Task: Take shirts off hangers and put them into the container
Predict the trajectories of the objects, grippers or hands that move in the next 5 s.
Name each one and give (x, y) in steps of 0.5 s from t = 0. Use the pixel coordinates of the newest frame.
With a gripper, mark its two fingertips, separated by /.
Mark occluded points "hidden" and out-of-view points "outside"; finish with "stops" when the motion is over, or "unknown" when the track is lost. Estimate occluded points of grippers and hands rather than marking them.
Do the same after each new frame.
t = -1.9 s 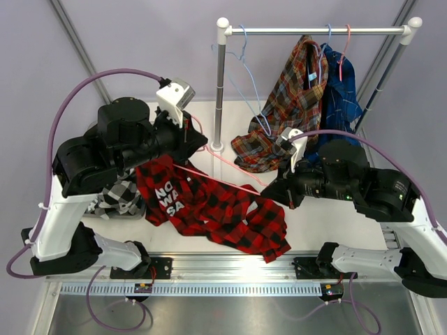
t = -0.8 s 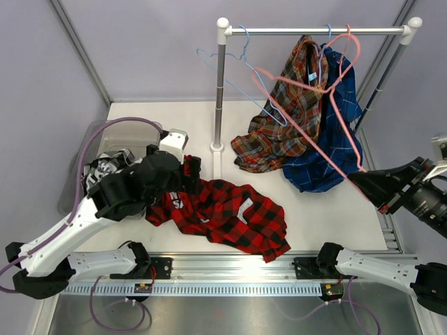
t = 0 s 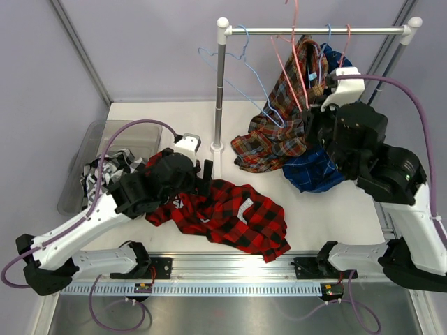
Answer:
red and black plaid shirt: (213, 206) (213, 206) (213, 206) (213, 206) (215, 207) (197, 192) (138, 149) (84, 109) (65, 97) (61, 141) (79, 150)
pink wire hanger: (292, 57) (274, 57) (265, 73) (263, 79) (262, 82) (269, 86) (267, 84) (265, 82) stops
robot's left gripper: (184, 173)/(211, 180) (181, 173)/(208, 179) (176, 170)/(201, 173) (183, 191)/(207, 195) (187, 201)/(210, 203) (200, 200)/(201, 200) (128, 88)/(129, 88) (78, 82)/(79, 82) (1, 60)/(3, 59) outside (27, 36)/(29, 35)
robot's right gripper: (305, 112)/(305, 112) (286, 101)/(286, 101) (278, 116)/(278, 116) (273, 124)/(299, 122) (291, 132)/(321, 130) (302, 148)/(330, 144) (310, 157)/(337, 153) (304, 155)/(332, 149) (294, 157)/(321, 149) (290, 156)/(316, 149) (286, 158)/(311, 149)

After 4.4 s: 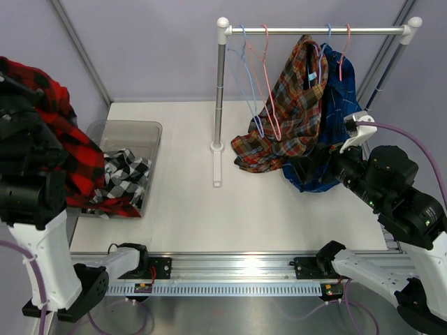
red and black plaid shirt: (59, 140) (77, 149) (94, 158) (110, 171) (117, 178) stops
brown plaid shirt: (287, 117) (287, 117) (287, 117) (287, 117) (287, 117) (287, 117) (286, 117) (288, 116) (292, 136) (291, 172) (289, 185)
blue plaid shirt: (330, 129) (330, 129) (330, 129) (330, 129) (330, 129) (330, 129) (330, 129) (330, 131) (331, 126) (335, 122) (336, 122)
light blue wire hanger: (318, 75) (318, 75) (318, 75) (318, 75) (318, 75) (318, 75) (318, 74) (321, 69) (321, 98) (313, 130) (302, 145)
robot's left gripper: outside (28, 37)/(30, 36) (63, 90)/(65, 90) (126, 154)/(127, 153) (121, 176)/(122, 175) (124, 175)/(125, 172) (106, 143)/(117, 127) (170, 112)/(186, 118) (230, 112)/(250, 125) (292, 126)/(311, 145) (299, 119)/(318, 142)
robot's right gripper: (290, 156)/(316, 149) (287, 158)/(312, 149) (282, 159)/(307, 149) (288, 162)/(313, 151) (301, 121)/(333, 121) (314, 107)/(339, 112) (309, 113)/(310, 114) (316, 102)/(316, 102) (321, 145)/(321, 145) (317, 180)/(317, 180) (310, 191)/(310, 191)

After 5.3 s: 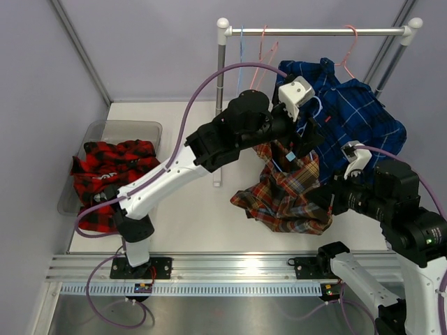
brown plaid shirt: (288, 187) (288, 187) (274, 176) (266, 170) (256, 171) (216, 179) (212, 189) (209, 198) (205, 206) stops
light blue wire hanger: (297, 148) (292, 145) (267, 133) (250, 127) (234, 124) (201, 124) (215, 136) (229, 148) (237, 165) (297, 136) (329, 116)
robot's left gripper: (303, 115)/(323, 137) (310, 122)/(312, 124) (269, 99)/(272, 101) (262, 97)/(265, 99) (212, 79)/(216, 79) (180, 81)/(184, 81) (225, 100)/(228, 102) (247, 112)/(250, 114) (208, 115)/(235, 126) (165, 158)/(193, 161) (185, 173)/(210, 175)
robot's right gripper: (307, 193)/(307, 193) (304, 196)/(312, 193) (301, 202)/(314, 197) (306, 195)/(306, 195) (344, 202)/(344, 202) (305, 193)/(305, 193) (303, 161)/(314, 153) (259, 152)/(266, 146) (259, 159)/(259, 159) (338, 137)/(338, 137) (354, 124)/(354, 124)

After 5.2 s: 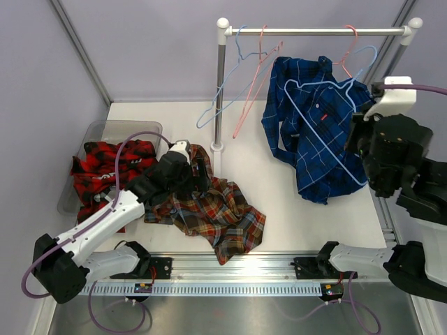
brown plaid shirt: (205, 206) (205, 206) (205, 206) (205, 206) (205, 206) (205, 206) (206, 207) (208, 206) (199, 180) (153, 99) (91, 93)
pink wire hanger: (257, 80) (258, 79) (258, 78) (259, 77) (263, 80) (266, 82) (266, 82) (266, 82) (266, 82) (261, 82) (261, 83)
light blue wire hanger: (334, 113) (317, 100) (300, 87) (288, 79) (289, 80) (290, 81) (292, 76) (293, 81) (289, 83) (286, 83) (286, 81)
light blue wire hanger: (235, 77) (238, 77) (240, 77) (242, 77) (241, 78) (241, 78) (245, 81) stops
robot's left gripper: (188, 183)/(210, 182) (198, 184)/(218, 183) (193, 184)/(212, 183) (191, 186)/(211, 185) (191, 187)/(211, 185) (185, 187)/(208, 184) (176, 195)/(199, 192) (191, 194)/(202, 192) (193, 182)/(193, 182) (131, 60)/(132, 59) (71, 62)/(73, 62)
robot's right gripper: (352, 118)/(352, 118) (311, 75)/(311, 75) (293, 72)/(293, 72) (289, 89)/(289, 89) (288, 97)/(318, 95) (322, 122)/(351, 121) (303, 138)/(329, 134) (322, 145)/(348, 141) (328, 148)/(355, 143) (325, 148)/(352, 143) (304, 147)/(331, 140)

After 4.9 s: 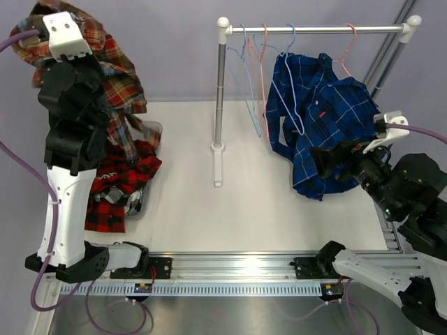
red and black plaid shirt: (116, 179) (116, 179) (116, 179) (106, 185) (106, 186) (106, 190) stops
brown plaid shirt: (91, 73) (91, 151) (120, 169) (109, 177) stops
blue plaid shirt: (326, 124) (326, 124) (326, 124) (326, 124) (326, 124) (326, 124) (326, 124) (326, 124) (323, 127) (319, 131) (316, 139)
light blue wire hanger: (284, 81) (293, 82) (284, 81) stops
robot's left gripper: (78, 50)/(80, 50) (76, 125)/(76, 124) (140, 167)/(140, 166) (120, 175)/(120, 174) (119, 179)/(123, 171) (110, 175)/(121, 154) (96, 157)/(111, 135) (130, 135)/(149, 121) (131, 130)/(152, 119) (145, 127)/(164, 122) (185, 123)/(202, 134)
robot's right gripper: (310, 146)/(337, 140) (306, 148)/(332, 141) (316, 133)/(346, 132) (348, 126)/(381, 130) (325, 105)/(360, 112) (343, 99)/(376, 109) (345, 89)/(377, 100) (349, 78)/(378, 88) (341, 91)/(349, 93) (331, 88)/(332, 88) (341, 106)/(341, 106)

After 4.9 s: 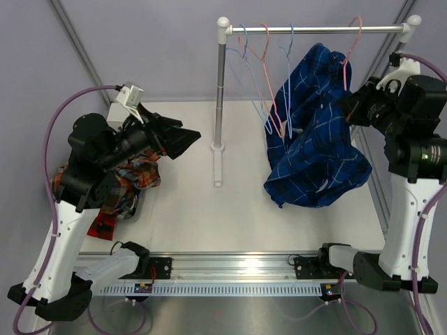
blue plaid shirt: (316, 134) (309, 177) (302, 213) (301, 213) (290, 203) (264, 193) (242, 184) (228, 182) (217, 192) (206, 204) (197, 215)
pink wire hanger: (342, 73) (320, 124) (301, 166) (296, 164) (274, 147) (248, 135) (199, 125) (181, 123) (193, 136) (211, 153) (227, 169)
light blue wire hanger: (248, 80) (245, 80) (242, 81) (239, 80) (237, 77) (234, 76) (227, 75) (236, 78) stops
robot's left gripper: (182, 122)/(199, 132) (243, 133)/(263, 150) (278, 134)/(300, 155) (291, 134)/(312, 153) (282, 123)/(282, 123) (238, 99)/(238, 99) (177, 86)/(177, 86) (152, 92)/(152, 92) (160, 79)/(160, 79) (160, 86)/(160, 86) (233, 119)/(233, 119)
robot's right gripper: (341, 101)/(341, 101) (315, 173)/(315, 173) (307, 191)/(307, 191) (306, 191)/(306, 191) (300, 193)/(320, 187) (309, 198)/(309, 198) (318, 208)/(318, 208) (298, 198)/(298, 198) (301, 215)/(301, 215) (290, 196)/(303, 190) (266, 147)/(277, 140)

